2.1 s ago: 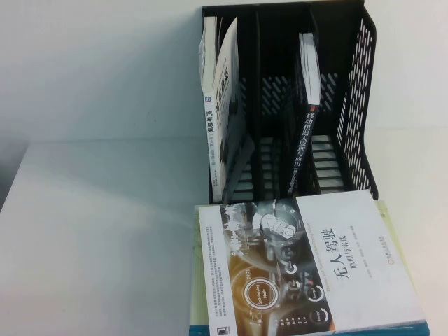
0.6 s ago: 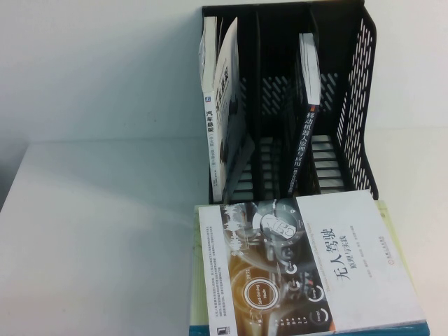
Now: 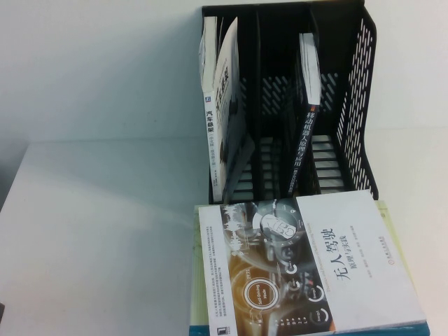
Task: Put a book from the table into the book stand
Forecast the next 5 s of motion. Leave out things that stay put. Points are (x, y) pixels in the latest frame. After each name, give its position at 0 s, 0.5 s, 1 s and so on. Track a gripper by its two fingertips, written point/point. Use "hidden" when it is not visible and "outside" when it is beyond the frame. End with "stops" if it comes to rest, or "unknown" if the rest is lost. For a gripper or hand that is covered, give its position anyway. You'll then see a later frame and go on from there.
white book with steering wheel cover: (309, 265) (309, 265) (309, 265) (309, 265) (309, 265) (285, 265) (249, 265) (239, 207) (211, 64) (262, 55) (312, 45)
robot's left gripper: (3, 305)/(3, 305) outside outside (64, 215)/(64, 215) (141, 258)/(141, 258) (139, 266)/(150, 253) (168, 285)/(182, 266) (183, 257)/(185, 253) (145, 51)/(147, 45) outside outside
robot's right gripper: outside outside outside outside (427, 263)/(427, 263) (390, 272)/(390, 272) (347, 284)/(347, 284) (368, 254)/(368, 254) (419, 207)/(419, 207) outside outside

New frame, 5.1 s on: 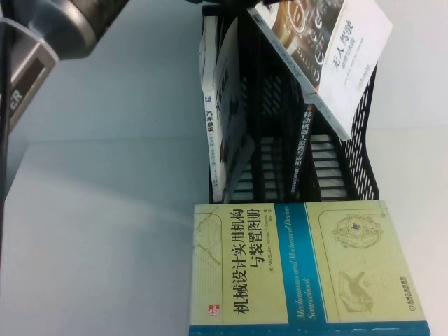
white book with steering wheel cover: (322, 43) (318, 46) (312, 47) (335, 37) (369, 32) (348, 50) (346, 94) (348, 102) (350, 109) stops
thin black book: (300, 116) (285, 115) (276, 115) stops
robot's left gripper: outside (260, 4)/(269, 3) outside outside outside outside (337, 41)/(346, 41) (304, 29)/(337, 27) (243, 21)/(244, 22) (174, 142)/(174, 142) (67, 245)/(67, 245)

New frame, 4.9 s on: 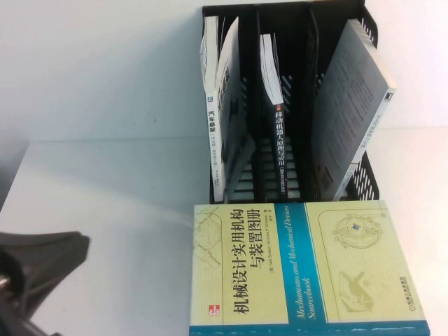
robot's left gripper: (97, 241)/(98, 241) outside outside outside outside outside outside stops

